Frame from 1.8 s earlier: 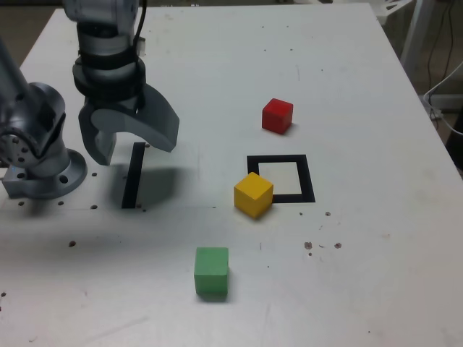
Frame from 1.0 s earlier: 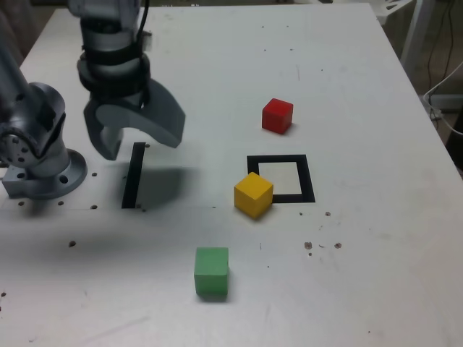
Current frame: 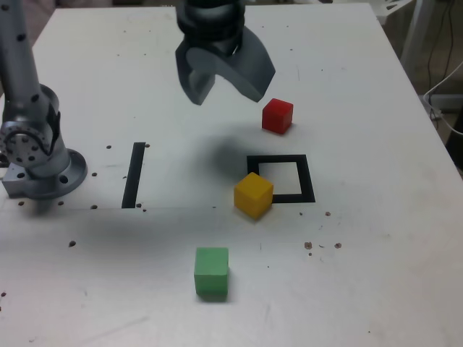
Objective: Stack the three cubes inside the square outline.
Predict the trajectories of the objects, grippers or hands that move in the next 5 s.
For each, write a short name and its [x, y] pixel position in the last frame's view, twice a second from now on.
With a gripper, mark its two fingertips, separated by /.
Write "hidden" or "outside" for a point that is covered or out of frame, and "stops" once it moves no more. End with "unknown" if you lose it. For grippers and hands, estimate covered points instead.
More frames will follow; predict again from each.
red cube: [277, 116] [277, 116] [277, 116] [277, 116] [276, 116] [268, 116] [272, 132] [275, 145] [274, 154] [273, 166] [272, 170]
gripper: [266, 113]/[208, 95] [292, 107]/[238, 88] [304, 123]/[255, 102] [294, 130]/[261, 116] [278, 127]/[262, 120] [275, 128]/[259, 121] [282, 140]/[263, 137] [287, 154]/[267, 152] [285, 166]/[265, 165] [281, 180]/[261, 177] [317, 185]/[256, 179]

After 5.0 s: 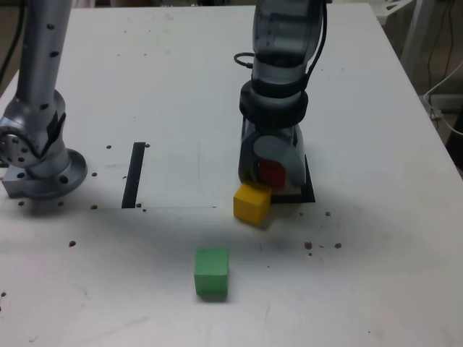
yellow cube: [252, 202] [252, 202] [252, 202] [252, 202] [252, 202] [251, 202] [245, 201] [227, 170] [236, 139] [262, 133] [269, 140]
gripper: [317, 185]/[255, 179] [300, 158]/[237, 155] [282, 185]/[216, 170] [274, 218]/[212, 194] [274, 226]/[219, 202] [252, 222]/[231, 213] [252, 221]/[233, 213] [220, 192]/[201, 185] [248, 156]/[227, 152] [274, 147]/[253, 144] [278, 159]/[258, 155]

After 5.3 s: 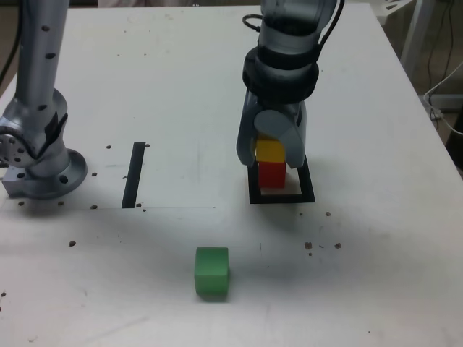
green cube: [211, 271] [211, 271] [211, 271] [211, 271] [211, 271] [211, 271] [211, 271] [211, 271] [210, 271] [210, 271] [193, 232]
gripper: [280, 162]/[260, 158] [282, 166]/[262, 162] [318, 173]/[255, 161] [313, 158]/[247, 147] [262, 150]/[192, 135] [233, 221]/[154, 202] [240, 265]/[161, 248] [247, 301]/[172, 283] [215, 299]/[182, 291] [214, 293]/[192, 288] [196, 259]/[174, 253]

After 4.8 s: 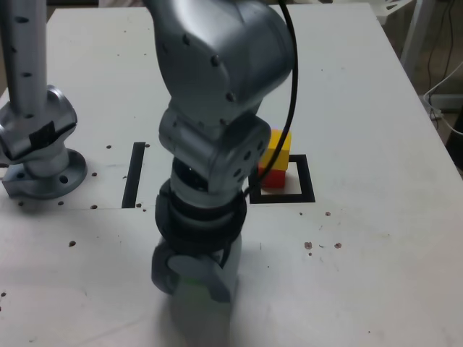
green cube: [199, 262] [183, 189] [218, 140] [242, 132] [266, 124] [276, 123] [277, 126] stops
gripper: [209, 285]/[186, 280] [191, 214]/[168, 209] [226, 163]/[204, 158] [259, 143]/[238, 139] [280, 142]/[259, 138] [287, 146]/[266, 142] [325, 156]/[260, 144] [315, 132]/[246, 122] [228, 111]/[160, 102] [181, 156]/[116, 146] [177, 176]/[114, 167]

